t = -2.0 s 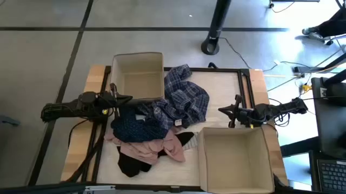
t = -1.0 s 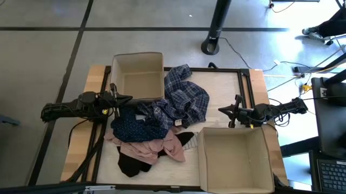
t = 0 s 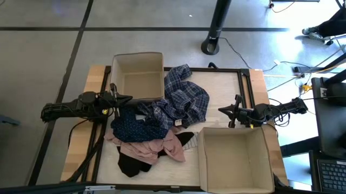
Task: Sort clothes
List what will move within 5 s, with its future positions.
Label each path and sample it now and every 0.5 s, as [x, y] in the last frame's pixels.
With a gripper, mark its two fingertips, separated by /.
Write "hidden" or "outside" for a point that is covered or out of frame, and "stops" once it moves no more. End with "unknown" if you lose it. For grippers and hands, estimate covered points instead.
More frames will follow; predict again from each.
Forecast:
navy dotted garment: [137, 127] [137, 127] [137, 127] [137, 127] [137, 127] [137, 127] [137, 127] [137, 127] [137, 127] [138, 127] [140, 118]
robot's left gripper: [133, 98]/[133, 98] [132, 96]/[132, 96] [128, 93]/[128, 93] [135, 90]/[135, 90] [154, 90]/[154, 90] [163, 89]/[164, 91] [155, 111]/[153, 120] [150, 125]/[149, 133] [149, 128]/[149, 132] [151, 131]/[151, 132] [151, 107]/[151, 108]

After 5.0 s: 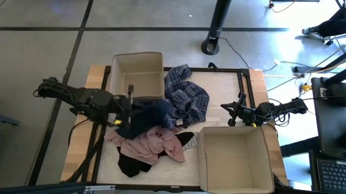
navy dotted garment: [140, 118] [133, 95] [126, 73] [127, 58] [135, 60] [142, 74] [142, 86] stops
robot's left gripper: [151, 107]/[151, 108] [141, 71]/[142, 72] [104, 33]/[105, 34] outside outside/[133, 0] [146, 43]/[146, 43] [140, 68]/[141, 69] [141, 70]/[143, 73] [142, 79]/[144, 85] [138, 103]/[139, 109] [141, 100]/[142, 105]

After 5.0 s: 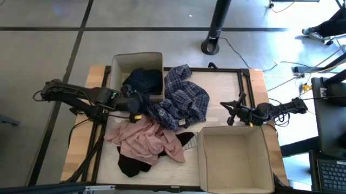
navy dotted garment: [142, 88] [142, 88] [142, 87] [142, 81] stops
robot's left gripper: [141, 100]/[142, 105] [141, 99]/[142, 100] [143, 86]/[143, 86] [134, 61]/[134, 61] [131, 55]/[131, 55] [141, 65]/[145, 70] [165, 94]/[165, 104] [169, 106]/[168, 114] [172, 108]/[170, 115] [171, 111]/[171, 112] [182, 101]/[182, 101]

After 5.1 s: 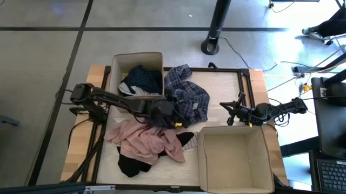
blue plaid shirt: [181, 101] [177, 95] [152, 73] [138, 69] [141, 83] [143, 87] stops
robot's left gripper: [183, 97]/[183, 97] [174, 67]/[175, 67] [133, 28]/[134, 28] [111, 14]/[111, 15] [133, 50]/[134, 50] [139, 69]/[139, 70] [136, 71]/[140, 75] [140, 74]/[143, 80] [169, 84]/[170, 92] [182, 87]/[181, 94] [177, 86]/[177, 92]

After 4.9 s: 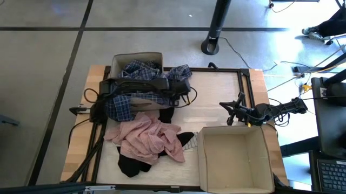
blue plaid shirt: [144, 89] [144, 89] [144, 88] [138, 83] [132, 78] [130, 85] [130, 88] stops
robot's left gripper: [178, 85]/[177, 92] [175, 90]/[175, 91] [174, 79]/[174, 79] [151, 57]/[151, 57] [111, 49]/[111, 49] [105, 52]/[105, 52] [132, 81]/[132, 81] [133, 80]/[134, 83] [126, 71]/[130, 77] [119, 104]/[123, 109] [112, 114]/[117, 118]

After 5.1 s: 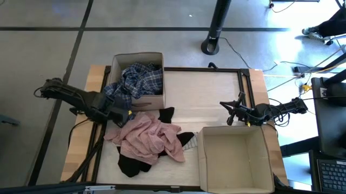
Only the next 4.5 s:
blue plaid shirt: [131, 88] [131, 88] [133, 86] [136, 82] [136, 77] [138, 81] stops
robot's left gripper: [115, 113]/[120, 117] [123, 110]/[126, 114] [132, 106]/[132, 106] [123, 59]/[124, 59] [131, 57]/[131, 57] [138, 70]/[139, 70] [142, 83]/[144, 87] [142, 79]/[145, 84] [135, 64]/[139, 69] [147, 101]/[147, 107]

